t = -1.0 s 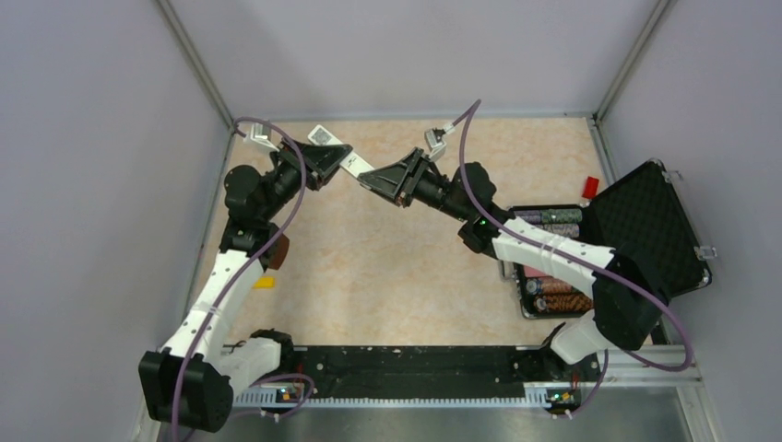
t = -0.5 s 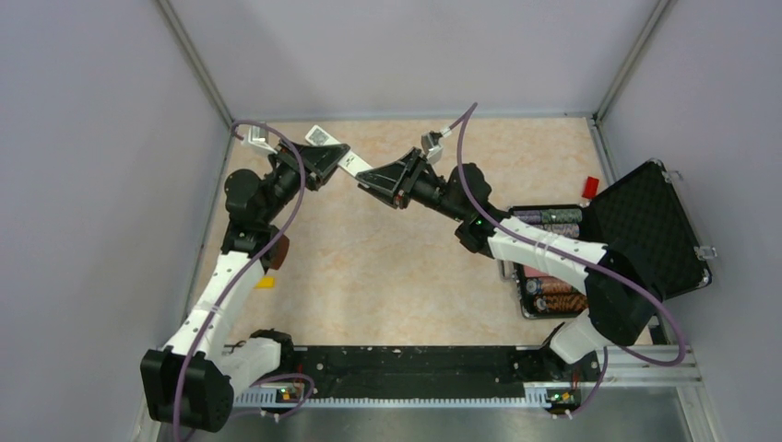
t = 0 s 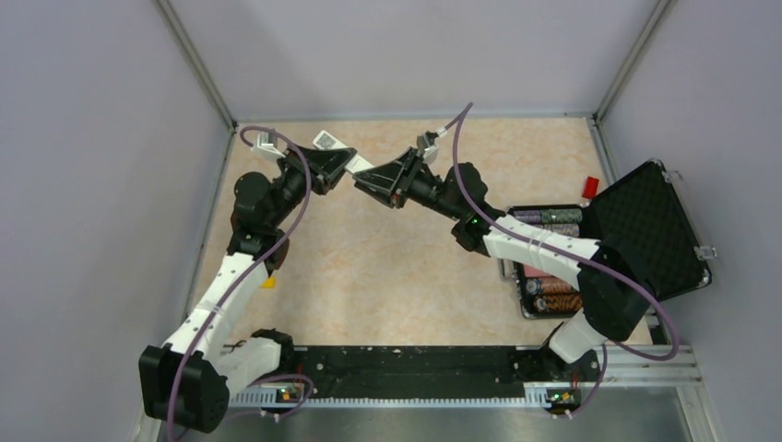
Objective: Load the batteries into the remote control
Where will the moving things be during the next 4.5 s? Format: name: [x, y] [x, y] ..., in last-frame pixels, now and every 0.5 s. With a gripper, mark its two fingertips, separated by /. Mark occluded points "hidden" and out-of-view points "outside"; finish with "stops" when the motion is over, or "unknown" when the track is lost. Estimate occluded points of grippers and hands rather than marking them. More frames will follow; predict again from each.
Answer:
white remote control: [346, 155] [347, 158] [351, 169] [364, 190] [368, 198] [392, 204] hidden hidden hidden [450, 233]
robot's left gripper: [355, 153]/[355, 149] [358, 157]/[358, 153] [357, 164]/[357, 161] [373, 182]/[374, 181] [378, 192]/[379, 192] [343, 189]/[365, 180] [288, 208]/[319, 192] [284, 209]/[316, 192] [283, 210]/[315, 194] [281, 218]/[313, 203]
robot's right gripper: [354, 176]/[355, 183] [351, 176]/[352, 184] [361, 184]/[367, 196] [368, 204]/[373, 200] [369, 220]/[369, 218] [382, 216]/[385, 216] [454, 239]/[460, 238] [460, 244]/[467, 241] [441, 247]/[458, 241] [456, 223]/[496, 222]

